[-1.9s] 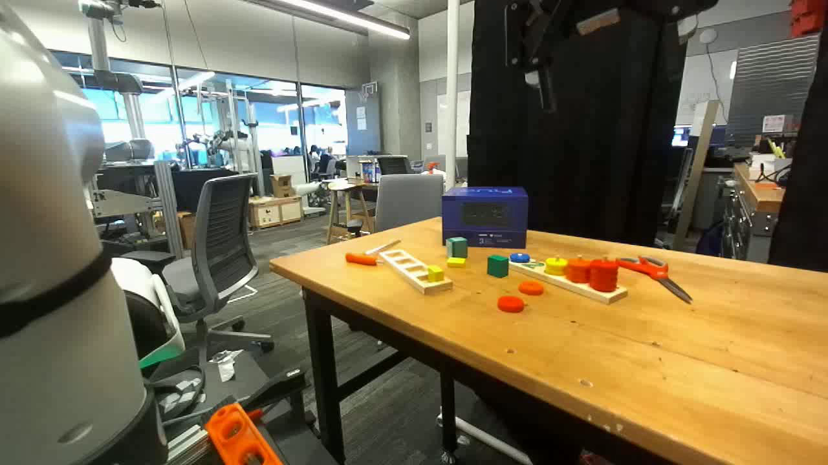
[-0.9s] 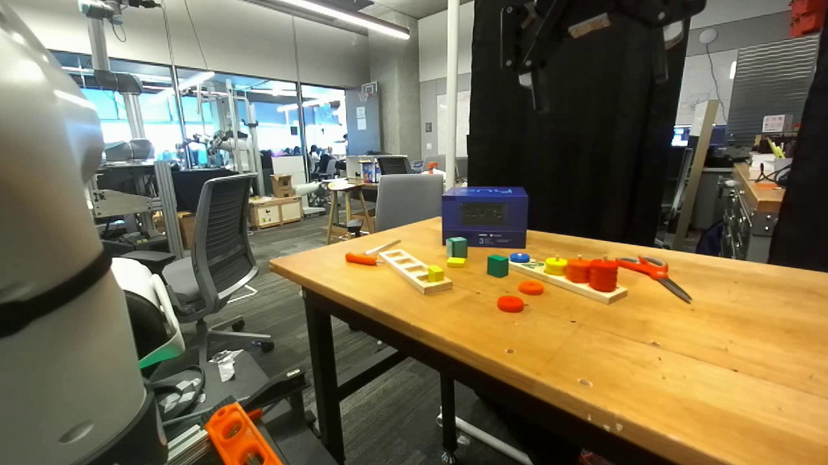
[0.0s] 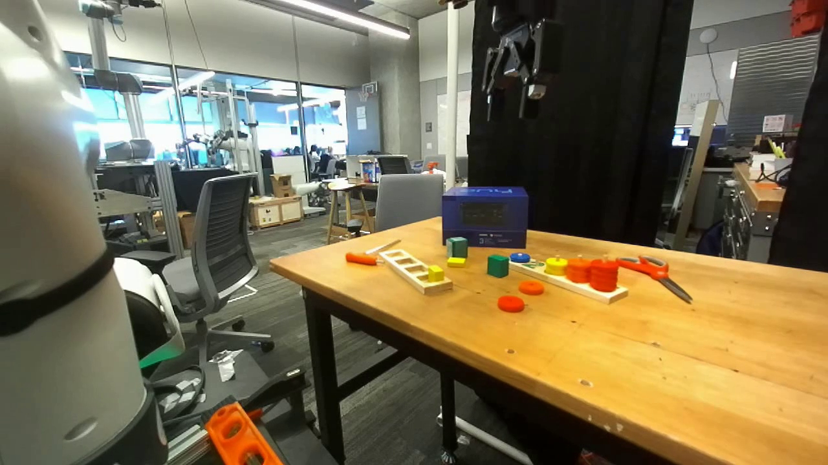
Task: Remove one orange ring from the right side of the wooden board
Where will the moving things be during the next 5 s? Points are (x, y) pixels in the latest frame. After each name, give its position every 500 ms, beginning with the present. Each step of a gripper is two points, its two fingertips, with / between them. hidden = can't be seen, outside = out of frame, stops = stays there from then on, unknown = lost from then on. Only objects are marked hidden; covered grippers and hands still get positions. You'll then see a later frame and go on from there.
gripper: (530, 118)/(498, 122) (534, 149)/(523, 146) (542, 172)/(553, 165) (554, 195)/(582, 188) (560, 206)/(603, 202) (570, 227)/(614, 224) (579, 247)/(625, 243) (585, 260)/(632, 257) (586, 266)/(632, 263) (597, 269)/(628, 267) (603, 271)/(623, 269)

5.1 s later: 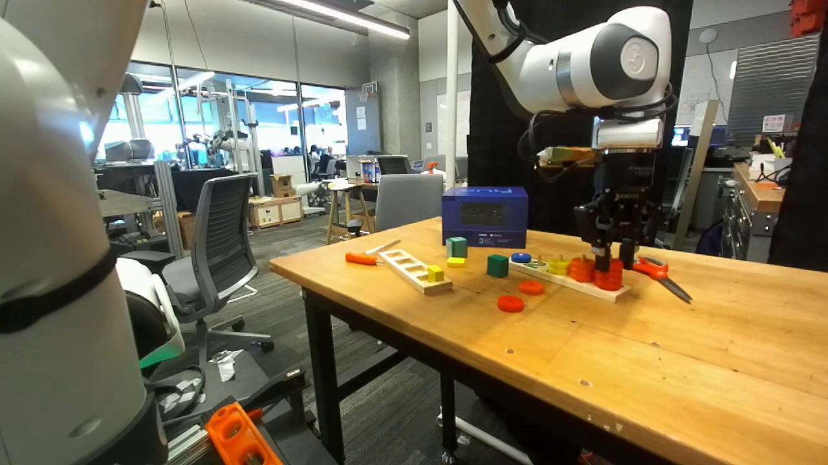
red-orange ring: (612, 265) (616, 258) (609, 241) (580, 251) (572, 277) (579, 293) (579, 302) stops
gripper: (603, 270)/(624, 268) (607, 264)/(627, 261) (603, 245)/(623, 242) (567, 256)/(588, 254) (560, 284)/(582, 282) (566, 300)/(590, 297) (559, 301)/(599, 296) (553, 288)/(606, 279) (527, 212)/(575, 201) (460, 121)/(496, 125) (421, 85)/(436, 103)

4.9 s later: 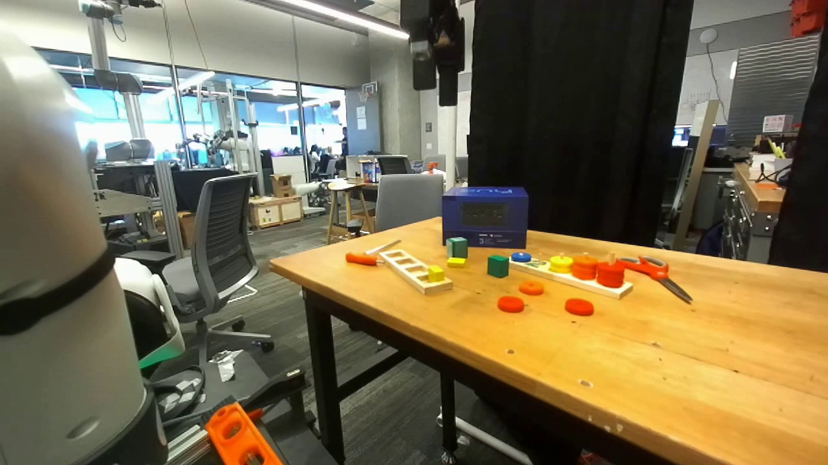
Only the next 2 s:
gripper: (429, 88)/(450, 104) (397, 91)/(396, 111) (384, 101)/(359, 121) (381, 88)/(334, 109) (408, 69)/(346, 82)

